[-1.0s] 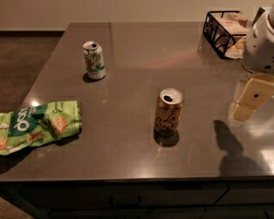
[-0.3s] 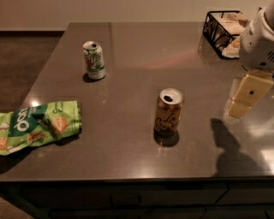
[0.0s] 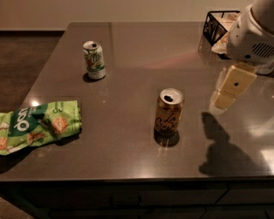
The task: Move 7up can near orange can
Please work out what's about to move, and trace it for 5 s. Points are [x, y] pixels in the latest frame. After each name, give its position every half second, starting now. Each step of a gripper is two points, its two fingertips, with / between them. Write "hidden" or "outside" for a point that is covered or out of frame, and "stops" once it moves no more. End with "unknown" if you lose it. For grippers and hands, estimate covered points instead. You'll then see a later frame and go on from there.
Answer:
robot gripper with tan fingers: [215, 112]/[213, 49] [189, 93]/[195, 41] [165, 76]/[178, 32] [147, 67]/[165, 31] [130, 63]/[151, 30] [122, 61]/[144, 29] [113, 59]/[136, 29] [104, 59]/[127, 30] [91, 63]/[115, 34] [85, 64]/[108, 36] [82, 63]/[104, 37]

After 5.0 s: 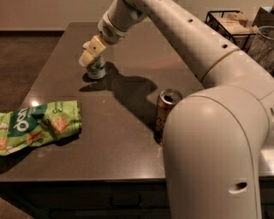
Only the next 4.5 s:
white and green 7up can: [94, 60] [95, 60] [98, 59] [106, 59] [117, 61] [128, 66] [138, 74] [142, 82] [146, 91] [146, 93]
robot gripper with tan fingers: [82, 63]/[104, 37] [83, 62]/[100, 42] [87, 59]/[98, 48] [96, 59]/[106, 48] [107, 62]/[117, 50] [118, 67]/[128, 54] [127, 74]/[137, 61] [130, 83]/[140, 69] [133, 92]/[143, 77] [134, 95]/[145, 80]

